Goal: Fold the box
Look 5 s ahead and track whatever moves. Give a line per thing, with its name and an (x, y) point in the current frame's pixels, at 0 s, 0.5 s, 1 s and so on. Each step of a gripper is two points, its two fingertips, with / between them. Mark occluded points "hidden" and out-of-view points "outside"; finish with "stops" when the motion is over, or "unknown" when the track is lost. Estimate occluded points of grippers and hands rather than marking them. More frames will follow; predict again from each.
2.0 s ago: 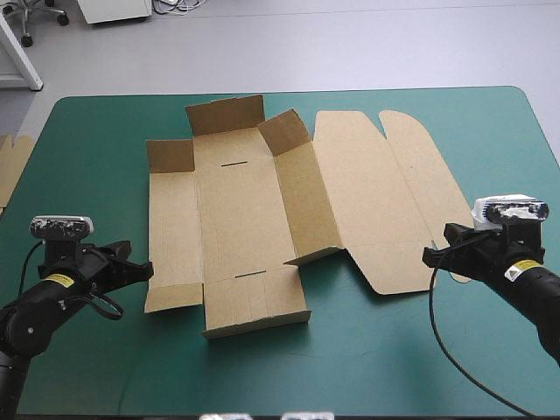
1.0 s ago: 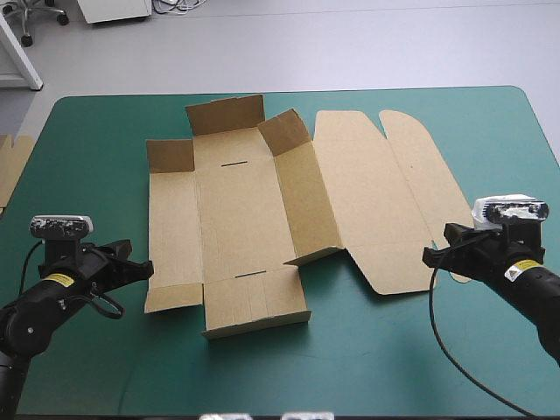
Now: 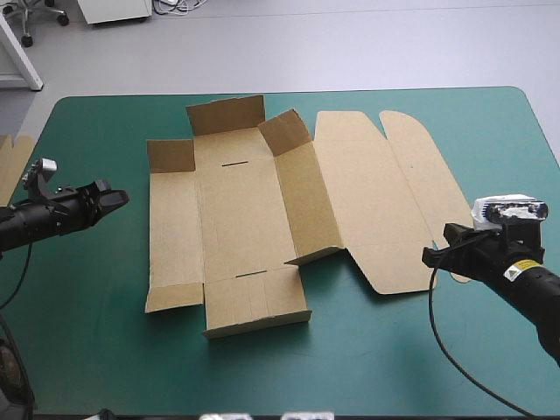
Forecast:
brown cardboard box: (297, 213) (297, 213) (298, 213) (302, 212) (306, 211) (306, 203) (297, 191) (291, 270) (303, 270) (297, 261) (298, 268)
left gripper: (125, 193)/(128, 199) (133, 224)/(133, 230) (155, 237)/(142, 252) (171, 239)/(162, 249) (186, 240)/(181, 247) (188, 228)/(185, 232) (176, 207)/(171, 211) (176, 214)/(171, 216) (202, 208)/(199, 208) (211, 203)/(208, 201) (216, 221)/(215, 218)
right gripper: (444, 231)/(448, 225) (440, 235)/(443, 228) (436, 236)/(439, 230) (435, 237)/(439, 231) (435, 238)/(439, 232) (435, 239)/(438, 233) (436, 240)/(439, 234) (432, 243)/(436, 238) (431, 249)/(435, 244) stops

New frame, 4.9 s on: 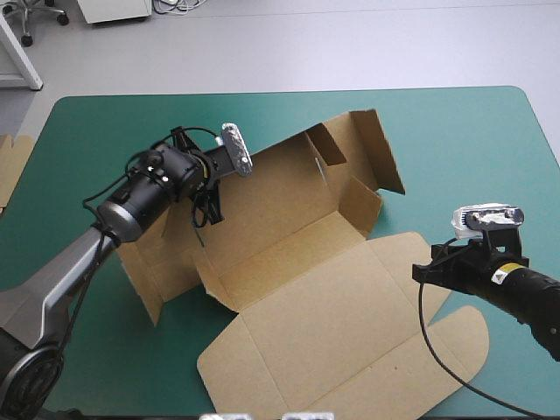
brown cardboard box: (304, 267) (280, 270) (271, 267) (276, 279) (278, 280) (281, 282) (279, 280) (275, 276) stops
left gripper: (219, 220)/(217, 217) (209, 224)/(208, 220) (212, 223)/(211, 219) (223, 254)/(222, 249) (221, 260)/(221, 255) (225, 255)/(224, 249) (224, 248)/(223, 243) stops
right gripper: (431, 251)/(434, 246) (423, 251)/(426, 245) (420, 249)/(423, 243) (417, 235)/(420, 229) (405, 182)/(409, 176) (387, 157)/(391, 152) (377, 145)/(381, 142) (373, 167)/(376, 163) (368, 189)/(370, 185) (371, 186)/(373, 181) (376, 157)/(378, 150)

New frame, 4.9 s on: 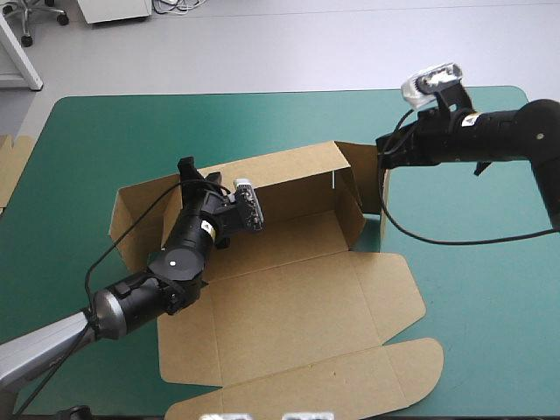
right gripper: (378, 157)/(380, 150) (370, 154)/(372, 148) (363, 151)/(365, 146) (358, 156)/(360, 152) (359, 184)/(360, 179) (350, 199)/(351, 193) (333, 205)/(335, 200) (317, 210)/(320, 205) (307, 200)/(313, 195) (308, 194)/(322, 188) (313, 196)/(325, 188)

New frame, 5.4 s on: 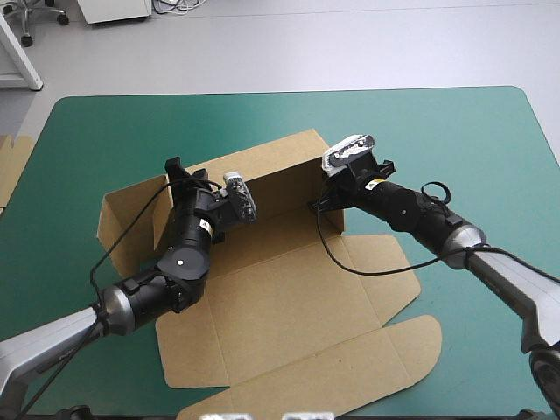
brown cardboard box: (270, 270) (271, 272) (272, 274) (279, 277) (290, 282) (298, 285) (294, 284) (305, 288) stops
left gripper: (220, 242)/(216, 230) (231, 251)/(216, 210) (242, 260)/(215, 189) (196, 234)/(172, 174) (110, 185)/(100, 162) (43, 146)/(43, 152) (49, 145)/(49, 151) (59, 143)/(59, 149) (79, 145)/(79, 150) (95, 149)/(95, 154) (95, 149)/(95, 154)
right gripper: (313, 196)/(323, 190) (313, 197)/(322, 191) (313, 198)/(321, 192) (322, 197)/(330, 191) (337, 194)/(345, 190) (348, 190)/(355, 187) (341, 184)/(348, 181) (327, 191)/(335, 187) (320, 183)/(340, 180) (327, 186)/(349, 183) (326, 196)/(349, 189)

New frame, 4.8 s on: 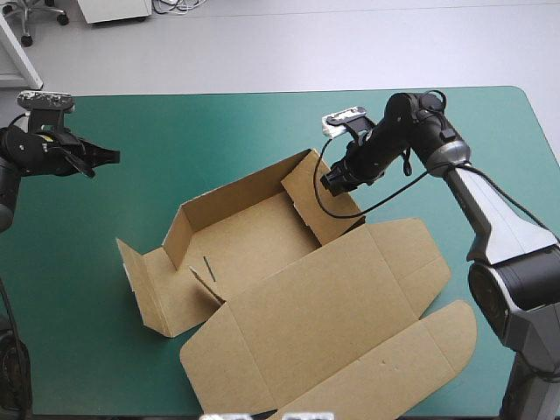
brown cardboard box: (308, 286) (308, 286) (310, 288) (312, 289) (316, 261) (320, 232) (318, 220) (315, 229) (320, 239) (322, 249) (322, 248)
left gripper: (95, 149)/(95, 154) (95, 149)/(95, 154) (95, 149)/(95, 154) (95, 150)/(95, 155) (113, 157)/(113, 162) (132, 164)/(132, 169) (156, 174)/(156, 179) (189, 181)/(189, 186) (210, 176)/(210, 181) (216, 168)/(216, 173) (217, 163)/(217, 168)
right gripper: (331, 191)/(352, 186) (321, 202)/(347, 192) (329, 207)/(348, 198) (337, 211)/(350, 203) (358, 183)/(370, 177) (379, 154)/(389, 151) (386, 139)/(395, 138) (377, 146)/(386, 144) (373, 157)/(381, 155) (367, 166)/(375, 163) (367, 166)/(375, 164)

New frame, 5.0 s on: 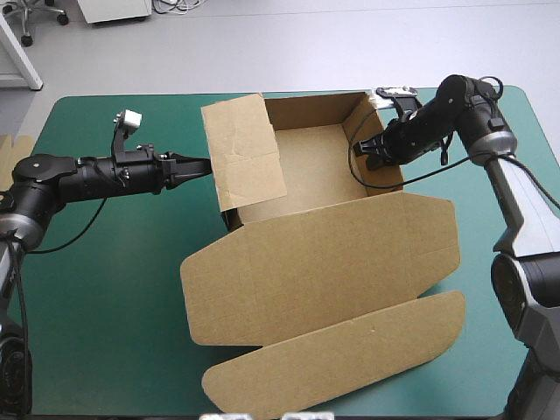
brown cardboard box: (322, 249) (325, 248) (321, 250) (308, 257) (297, 263) (298, 264) (298, 264) (294, 270) (290, 276) stops
left gripper: (216, 163)/(216, 168) (233, 159)/(233, 165) (239, 159)/(239, 167) (227, 162)/(227, 179) (219, 167)/(220, 189) (215, 178)/(199, 180) (213, 176)/(199, 178) (215, 179)/(203, 180) (218, 182)/(208, 182) (220, 188)/(211, 188) (220, 188)/(211, 188)
right gripper: (367, 166)/(375, 164) (369, 166)/(378, 164) (365, 169)/(374, 166) (354, 176)/(363, 173) (344, 181)/(353, 178) (345, 181)/(354, 179) (351, 183)/(359, 181) (349, 191)/(357, 189) (347, 199)/(354, 197) (346, 204)/(353, 202) (345, 204)/(355, 202)

